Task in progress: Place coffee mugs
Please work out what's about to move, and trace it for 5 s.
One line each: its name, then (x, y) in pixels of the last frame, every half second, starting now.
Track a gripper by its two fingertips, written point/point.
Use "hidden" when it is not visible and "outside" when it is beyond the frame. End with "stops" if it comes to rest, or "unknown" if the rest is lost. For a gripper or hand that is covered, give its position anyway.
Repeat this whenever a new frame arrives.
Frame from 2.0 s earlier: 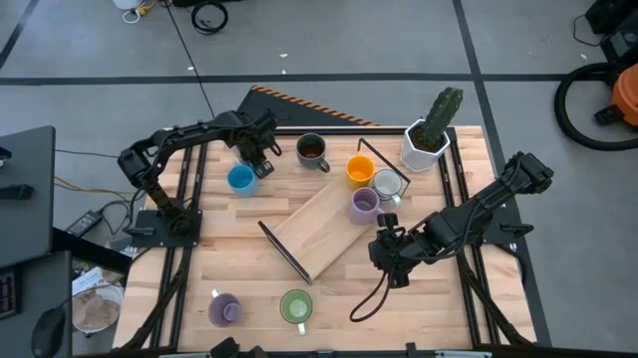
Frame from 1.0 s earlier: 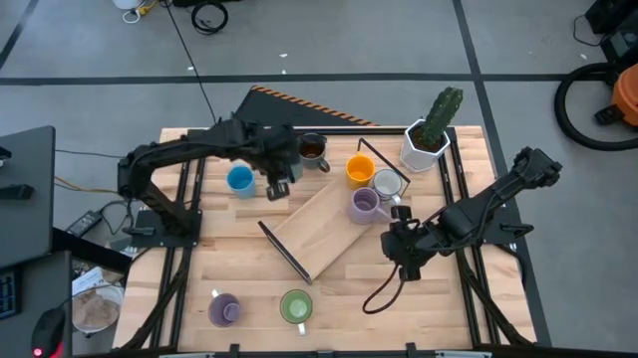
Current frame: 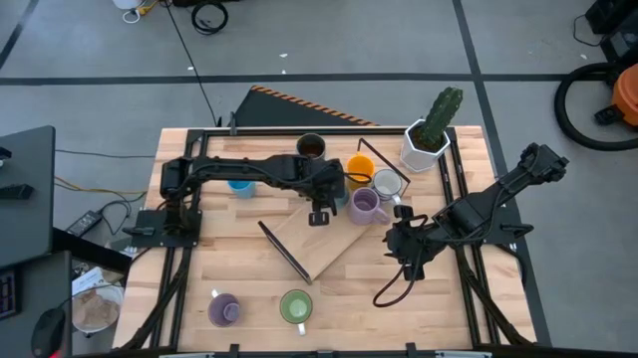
robot's left gripper: (332, 199)/(332, 201) (334, 198)/(334, 200) (334, 196)/(334, 200) (335, 193)/(335, 199) (339, 190)/(339, 199) (315, 189)/(315, 197) (278, 203)/(278, 210) (249, 198)/(251, 204) (242, 185)/(246, 193) stops
robot's right gripper: (385, 255)/(383, 243) (386, 257)/(384, 245) (385, 257)/(384, 245) (385, 257)/(384, 245) (385, 257)/(384, 245) (385, 257)/(384, 245) (385, 258)/(384, 246) (381, 261)/(378, 249) (379, 267)/(376, 254) stops

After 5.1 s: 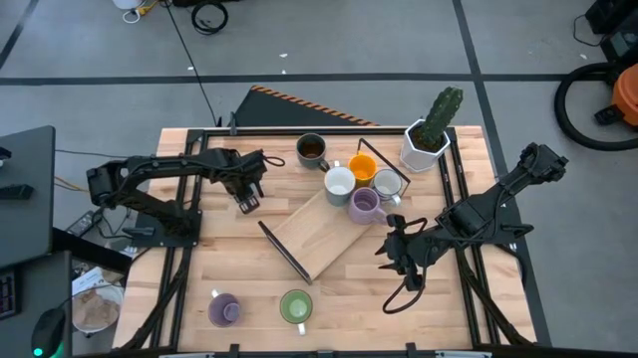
robot's left gripper: (245, 192)/(248, 196) (253, 184)/(254, 185) (290, 182)/(291, 184) (308, 215)/(308, 217) (315, 221)/(315, 223) (317, 222)/(318, 224) stops

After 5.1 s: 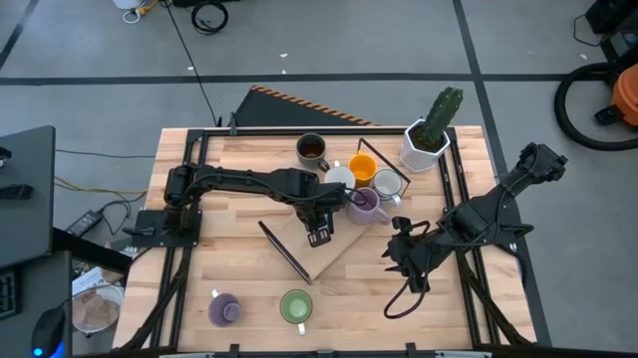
robot's left gripper: (319, 222)/(320, 224) (316, 211)/(317, 213) (319, 211)/(319, 213) (319, 210)/(320, 214) (318, 208)/(321, 219) (325, 200)/(328, 215) (318, 202)/(320, 218) (281, 216)/(283, 230) (255, 251)/(257, 264) (233, 307)/(240, 319) (229, 331)/(235, 344)
robot's right gripper: (385, 270)/(383, 258) (384, 271)/(382, 258) (385, 271)/(382, 258) (385, 271)/(382, 258) (385, 271)/(382, 258) (385, 271)/(382, 258) (385, 271)/(382, 258) (384, 270)/(381, 257) (383, 268)/(380, 256) (379, 262)/(376, 249) (361, 239)/(358, 227)

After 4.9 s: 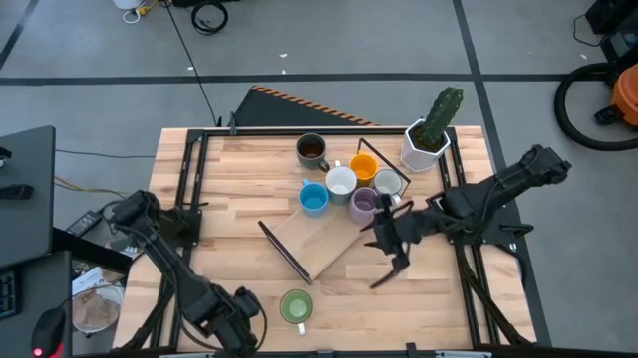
small purple mug: hidden (223, 307) (223, 305) (222, 305) (222, 305) (223, 305) (225, 305) (228, 300) hidden (261, 254) (278, 237)
robot's left gripper: (230, 330)/(236, 343) (226, 332)/(231, 346) (223, 333)/(228, 345) (215, 315)/(220, 326) (215, 310)/(219, 329) (219, 315)/(220, 330) (225, 319)/(226, 326) (230, 317)/(230, 319) (229, 293)/(230, 295) (236, 282)/(236, 284) (279, 227)/(279, 228)
robot's right gripper: (364, 244)/(360, 232) (357, 235)/(353, 223) (356, 235)/(352, 223) (357, 236)/(353, 224) (357, 236)/(353, 224) (357, 237)/(353, 225) (357, 237)/(353, 225) (357, 237)/(353, 225) (358, 237)/(355, 225) (364, 239)/(361, 227) (377, 234)/(376, 222)

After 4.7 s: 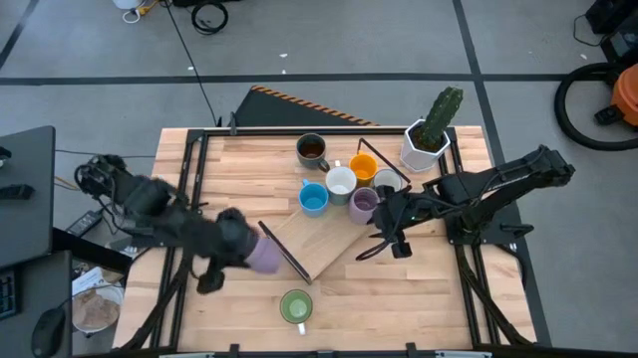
small purple mug: (261, 254) (289, 226) hidden (292, 218) (292, 219) stops
robot's left gripper: (250, 265)/(250, 266) (287, 226)/(287, 227) (293, 225)/(293, 227) (294, 228)/(295, 229) (296, 229)/(296, 231) (297, 231)/(297, 233) (296, 233)/(298, 237) (296, 232)/(300, 242) (293, 214)/(295, 227) (286, 212)/(286, 224) (273, 211)/(271, 224)
robot's right gripper: (369, 237)/(367, 225) (380, 233)/(379, 221) (383, 239)/(381, 227) (384, 241)/(383, 229) (387, 245)/(386, 233) (388, 245)/(387, 233) (388, 245)/(387, 232) (389, 244)/(387, 232) (388, 244)/(386, 232) (386, 244)/(385, 232) (371, 250)/(370, 238)

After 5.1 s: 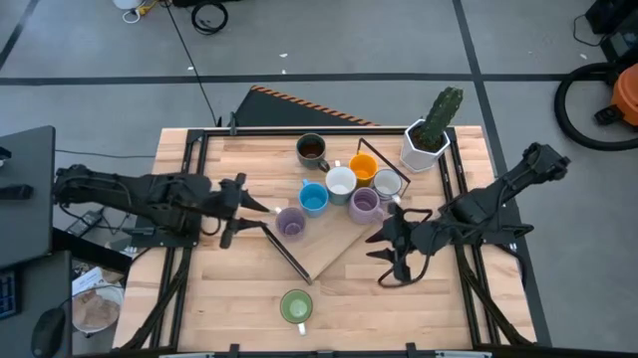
robot's left gripper: (270, 211)/(268, 224) (261, 221)/(257, 233) (258, 227)/(255, 238) stops
robot's right gripper: (366, 254)/(366, 242) (345, 289)/(345, 276) (322, 327)/(321, 314) (303, 336)/(301, 322) (294, 333)/(291, 318) (300, 330)/(296, 315) (305, 329)/(301, 315) (305, 322)/(302, 309) (299, 316)/(297, 303) (297, 321)/(295, 308) (289, 321)/(287, 308)

